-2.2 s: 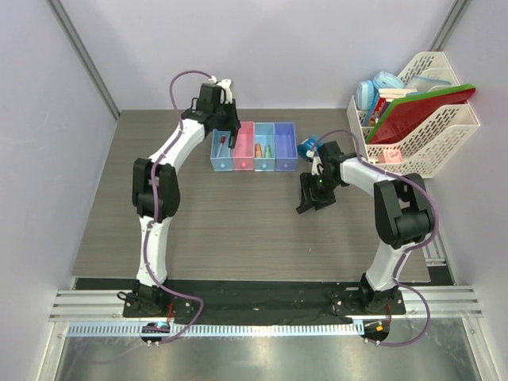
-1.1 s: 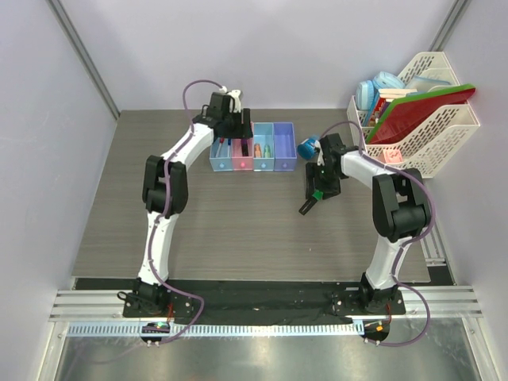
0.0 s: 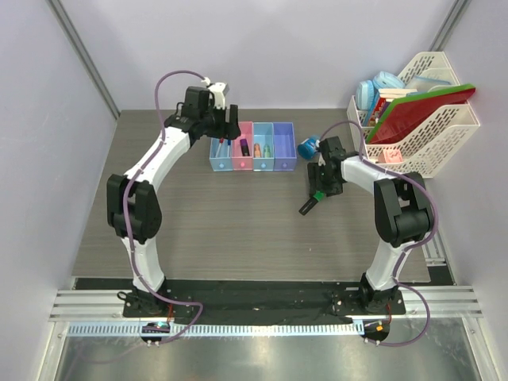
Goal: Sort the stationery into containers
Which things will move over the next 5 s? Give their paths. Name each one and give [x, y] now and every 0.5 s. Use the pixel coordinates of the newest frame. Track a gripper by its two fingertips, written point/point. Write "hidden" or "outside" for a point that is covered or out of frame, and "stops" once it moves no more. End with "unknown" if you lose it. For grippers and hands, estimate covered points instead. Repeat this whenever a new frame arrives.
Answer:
green-capped black highlighter: [311, 202] [307, 205] [308, 207] [309, 210] [298, 203] [279, 179] [247, 155] [239, 143] [240, 146] stops
robot's left gripper: [220, 129]/[240, 132] [194, 132]/[220, 136] [184, 141]/[210, 143] [177, 144]/[204, 147] [174, 151]/[201, 153] [178, 160]/[203, 162] [179, 165]/[204, 166] [180, 168]/[205, 170] [181, 169]/[205, 170] [182, 168]/[207, 170] [186, 168]/[209, 170]
robot's right gripper: [310, 196]/[326, 196] [302, 197]/[318, 196] [302, 198]/[319, 196] [305, 207]/[321, 205] [297, 203]/[302, 202] [276, 167]/[281, 166] [241, 147]/[246, 146] [234, 135]/[238, 134] [236, 142]/[241, 140] [235, 142]/[245, 138] [273, 122]/[287, 119]

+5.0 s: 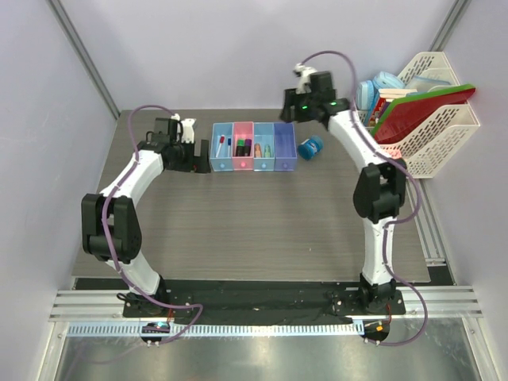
round blue jar: [310, 148] [310, 148] [310, 148] [310, 148] [312, 154] [317, 167] [320, 177] hidden hidden hidden hidden
robot's left gripper: [186, 168]/[210, 170] [187, 156]/[210, 159] [186, 166]/[210, 169] [186, 166]/[210, 169] [186, 167]/[209, 170] [186, 167]/[209, 170] [187, 172]/[210, 175] stops
robot's right gripper: [281, 118]/[294, 116] [313, 142]/[332, 138] [312, 145]/[333, 136] [305, 152]/[323, 143] [303, 158]/[318, 151] [308, 168]/[323, 160] [320, 194]/[335, 183] [330, 197]/[345, 182] [332, 193]/[340, 175] [331, 196]/[336, 176] [331, 202]/[335, 178]

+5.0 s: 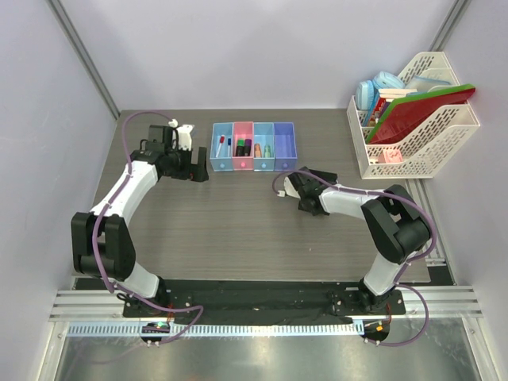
round blue jar: hidden hidden [329, 194] [329, 194] [329, 197] [329, 196] [328, 182] [304, 131] [285, 130] [284, 132] [285, 138]
robot's right gripper: [331, 202]/[335, 178] [328, 207]/[332, 182] [313, 192]/[328, 170] [317, 193]/[335, 178] [318, 205]/[336, 191] [324, 200]/[338, 189] [323, 180]/[337, 170] [294, 132]/[308, 123] [279, 132]/[292, 122] [280, 137]/[293, 128] [279, 139]/[292, 130]

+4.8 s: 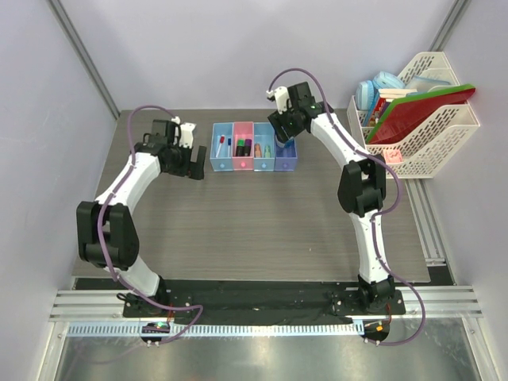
purple-capped black highlighter: [248, 148] [248, 148] [248, 148] [248, 148] [248, 148] [248, 148] [248, 148] [248, 148] [247, 155] [247, 166] [247, 177]
green-capped black highlighter: [240, 148] [240, 148] [240, 148] [240, 148] [240, 148] [240, 148] [240, 148] [240, 148] [240, 155] [239, 167] [239, 177]
round blue jar: [285, 137] [284, 141] [284, 143] [284, 143] [284, 143] [284, 143] [284, 143] [284, 143] [284, 151] [285, 161] [285, 171]
four-bin pastel organizer: [254, 147] [254, 147] [254, 147] [254, 147] [254, 147] [254, 147] [254, 147] [254, 147] [253, 154] [254, 165] [254, 176]
red-capped white marker: [220, 146] [220, 146] [220, 146] [220, 146] [220, 146] [220, 146] [220, 146] hidden hidden hidden [218, 176]
blue-capped white marker: [229, 148] [229, 148] [229, 148] [229, 148] [229, 148] [229, 148] [229, 148] [229, 148] [228, 155] [228, 166] [228, 177]
small orange tube: [257, 151] [257, 151] [257, 151] [257, 151] [257, 151] [257, 151] [257, 151] [257, 151] [257, 158] [258, 169] [258, 180]
small pale green tube: [268, 152] [268, 152] [268, 152] [268, 152] [268, 152] [268, 152] [268, 152] [268, 152] [268, 158] [268, 170] [268, 181]
robot's left gripper: [178, 171]/[203, 176] [180, 173]/[204, 178] [183, 166]/[207, 170] [180, 137]/[205, 141] [176, 136]/[200, 140] [181, 150]/[205, 153] [184, 142]/[208, 142] [197, 146]/[221, 147] [201, 157]/[224, 160] [201, 176]/[224, 180] [201, 182]/[224, 187]
robot's right gripper: [279, 138]/[292, 129] [277, 144]/[290, 134] [276, 144]/[292, 131] [289, 125]/[309, 114] [306, 125]/[326, 119] [299, 158]/[317, 152] [298, 147]/[317, 141] [290, 151]/[309, 144] [288, 160]/[306, 152] [289, 182]/[307, 173] [291, 187]/[309, 178]

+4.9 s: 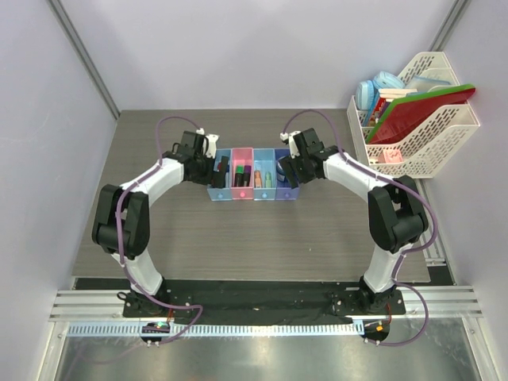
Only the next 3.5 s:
robot's left gripper: [201, 180]/[224, 185] [202, 182]/[225, 188] [199, 177]/[223, 183] [173, 130]/[202, 137] [108, 168]/[141, 164] [117, 196]/[144, 189] [118, 192]/[145, 186] [120, 193]/[147, 186]
robot's right gripper: [291, 184]/[309, 175] [291, 189]/[309, 179] [293, 187]/[310, 177] [300, 142]/[327, 128] [361, 153]/[394, 149] [357, 166]/[389, 163] [355, 165]/[386, 162] [353, 165]/[384, 162]

